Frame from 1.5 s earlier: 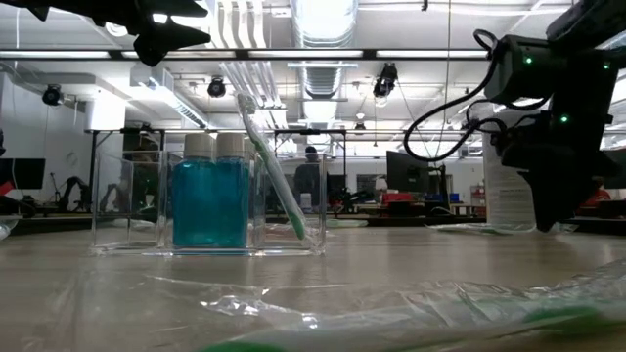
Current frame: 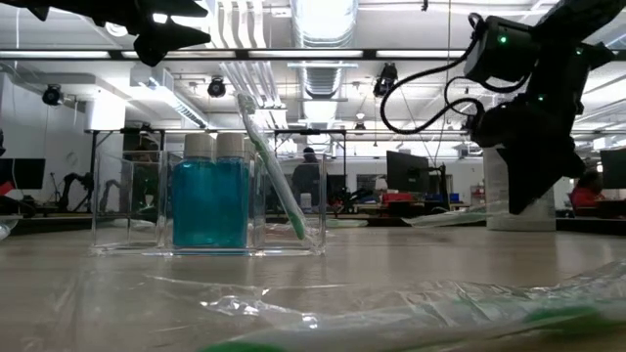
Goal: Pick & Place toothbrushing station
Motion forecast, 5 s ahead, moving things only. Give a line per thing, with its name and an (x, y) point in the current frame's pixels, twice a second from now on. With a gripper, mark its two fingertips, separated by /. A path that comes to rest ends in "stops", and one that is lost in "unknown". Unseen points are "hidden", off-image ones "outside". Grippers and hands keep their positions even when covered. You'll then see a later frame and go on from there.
green toothbrush in clear wrapper: (481, 213) (485, 186) (491, 109) (458, 76) (417, 63) (399, 74) (395, 90) (387, 97) (384, 96) (381, 90) (377, 73)
robot's right gripper: (514, 214)/(516, 215) (543, 173)/(544, 175) (551, 72)/(552, 76) (532, 32)/(533, 36) (480, 10)/(480, 15) (468, 14)/(468, 19) (460, 42)/(460, 47) (449, 53)/(449, 59) (446, 51)/(446, 59) (443, 48)/(443, 56) (420, 38)/(420, 44)

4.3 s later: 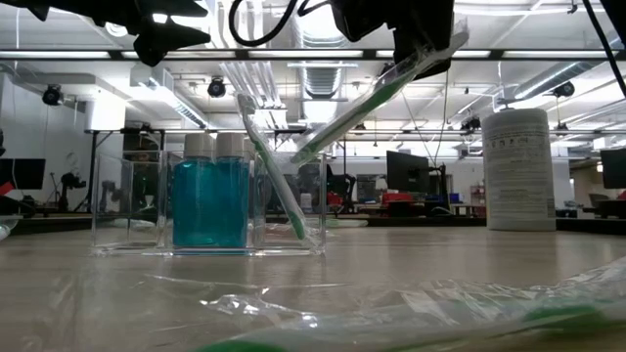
green toothbrush in clear wrapper: (381, 95) (380, 82) (373, 60) (382, 67) (372, 34) (360, 16) (349, 30) (341, 51) stops
robot's left gripper: (209, 39)/(207, 16) (209, 38)/(207, 15) (209, 38)/(207, 15) (209, 38)/(207, 16) (209, 38)/(207, 16) (209, 38)/(207, 15) (210, 37)/(207, 15) (223, 33)/(221, 9) (255, 37)/(252, 19) (287, 37)/(283, 17) (260, 68)/(254, 49)
robot's right gripper: (444, 49)/(444, 57) (435, 52)/(435, 57) (423, 45)/(423, 48) (429, 60)/(429, 63) (421, 48)/(421, 51) (401, 8)/(400, 12) (392, 44)/(391, 47) (390, 56)/(389, 59) (385, 54)/(385, 57) (374, 47)/(374, 50) (385, 43)/(385, 46)

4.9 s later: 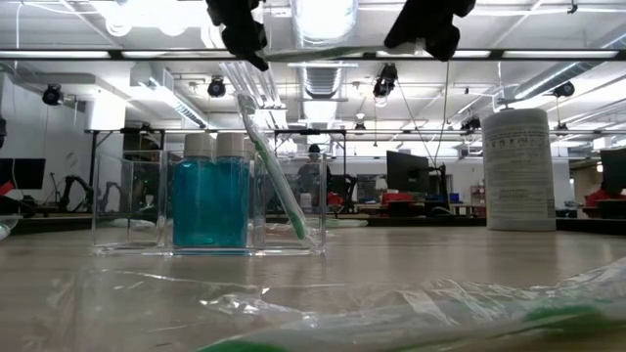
green toothbrush in clear wrapper: (339, 52) (332, 33) (331, 32) (331, 32) (331, 32) (330, 30) (330, 29) (331, 27) (331, 23) (333, 15) hidden
robot's left gripper: (260, 68)/(254, 50) (261, 67)/(255, 49) (272, 63)/(267, 44) (262, 78)/(258, 63) (275, 70)/(273, 61) (292, 35)/(287, 18) (287, 50)/(283, 38) (278, 53)/(278, 52) (278, 53)/(278, 52) (279, 51)/(279, 51) (285, 47)/(284, 47)
robot's right gripper: (387, 48)/(387, 50) (378, 31)/(378, 33) (376, 30)/(376, 32) (377, 30)/(377, 33) (377, 30)/(377, 33) (376, 29)/(376, 32) (376, 32)/(376, 35) (375, 31)/(375, 34) (375, 24)/(375, 27) (369, 10)/(370, 15) outside/(367, 8)

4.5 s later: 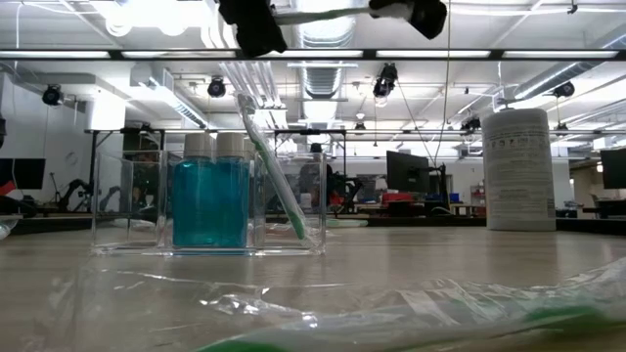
green toothbrush in clear wrapper: (333, 15) hidden hidden hidden hidden (351, 233) stops
robot's left gripper: (279, 51)/(279, 51) (285, 47)/(284, 47) (292, 42)/(292, 42) (306, 11)/(306, 10) outside outside outside (301, 15)/(300, 1) (292, 35)/(293, 18) (270, 55)/(268, 42) (249, 119)/(242, 115)
robot's right gripper: (369, 10)/(370, 15) outside/(367, 8) outside outside outside outside outside/(409, 2) (409, 26)/(410, 29) (420, 72)/(421, 74) (418, 73)/(419, 76) (414, 13)/(414, 18)

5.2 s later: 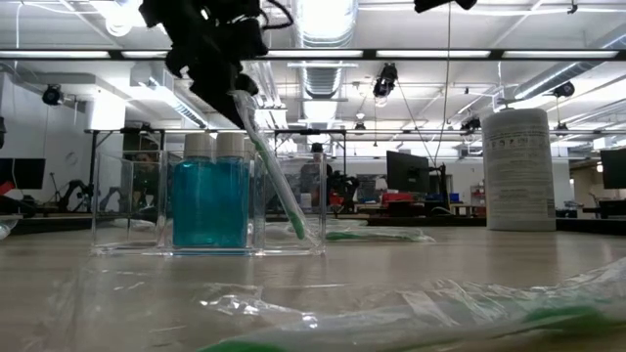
robot's left gripper: (253, 130)/(245, 126) (254, 107)/(244, 97) (252, 127)/(246, 120) (241, 134)/(236, 128) (236, 156)/(230, 147) (243, 169)/(237, 163) (254, 202)/(245, 197) (258, 219)/(244, 214) (270, 228)/(259, 226) (278, 228)/(266, 225) (282, 241)/(275, 241)

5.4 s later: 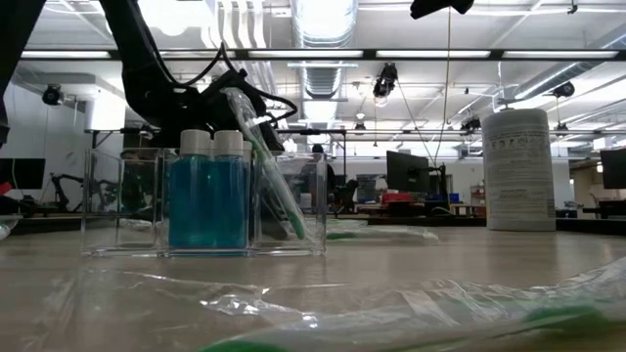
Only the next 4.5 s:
green toothbrush in clear wrapper: (354, 234) (321, 207) (287, 181) (261, 153) (246, 121) (238, 97) (241, 86) (243, 74) (240, 81) (236, 102)
robot's left gripper: (280, 241)/(277, 241) (255, 227)/(254, 227) (235, 183)/(234, 183) (212, 127)/(210, 126) (185, 95)/(182, 93) (184, 56)/(182, 54) (194, 40)/(191, 38) (185, 30)/(181, 27) (176, 39)/(173, 36) (171, 54)/(167, 51)

